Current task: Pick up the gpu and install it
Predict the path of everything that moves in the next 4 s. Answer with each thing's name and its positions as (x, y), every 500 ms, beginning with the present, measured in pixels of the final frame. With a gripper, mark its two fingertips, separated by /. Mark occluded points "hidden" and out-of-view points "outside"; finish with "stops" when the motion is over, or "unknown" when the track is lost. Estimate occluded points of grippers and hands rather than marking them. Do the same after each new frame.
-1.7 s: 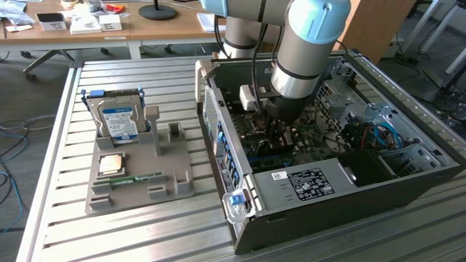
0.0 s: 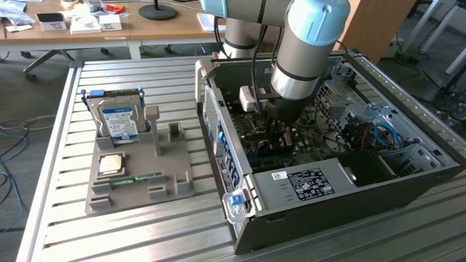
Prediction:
gripper: (267, 144)/(269, 150) (267, 144)/(269, 150) (267, 144)/(269, 150) (266, 143)/(269, 152) (265, 139)/(271, 155) (265, 138)/(271, 155) (265, 137)/(272, 154) (266, 134)/(273, 151) (267, 131)/(274, 148)

